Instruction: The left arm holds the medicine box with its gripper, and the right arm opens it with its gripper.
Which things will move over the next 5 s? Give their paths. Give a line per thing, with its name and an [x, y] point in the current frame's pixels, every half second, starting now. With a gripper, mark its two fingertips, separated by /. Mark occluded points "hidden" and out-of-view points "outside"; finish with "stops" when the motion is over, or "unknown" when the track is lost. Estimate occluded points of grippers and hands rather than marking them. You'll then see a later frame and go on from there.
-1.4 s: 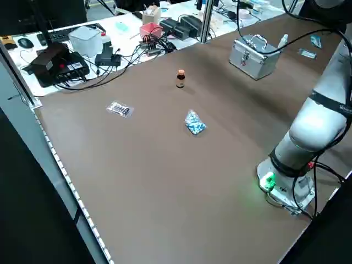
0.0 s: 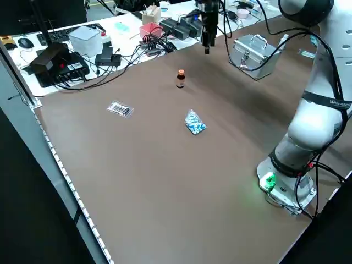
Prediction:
silver metal medicine box: [255, 57] [255, 57] [255, 57] [255, 57] [255, 57] [255, 57] [255, 57] [255, 57] [255, 57] [257, 54] [259, 51]
black robot gripper: [207, 53]/[212, 46] [220, 57]/[219, 51] [233, 62]/[226, 55] [245, 65]/[232, 58] [250, 63]/[237, 57] [248, 63]/[240, 59] [246, 63]/[241, 60] stops

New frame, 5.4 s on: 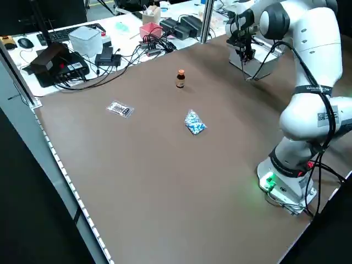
black robot gripper: [245, 63]/[243, 61] [245, 63]/[243, 61] [245, 63]/[243, 61] [247, 58]/[239, 54] [241, 50]/[233, 45] [231, 42]/[226, 36] [221, 34]/[221, 29] [212, 27]/[218, 22] [207, 19]/[217, 15] [201, 12]/[216, 8] [198, 9]/[215, 5]

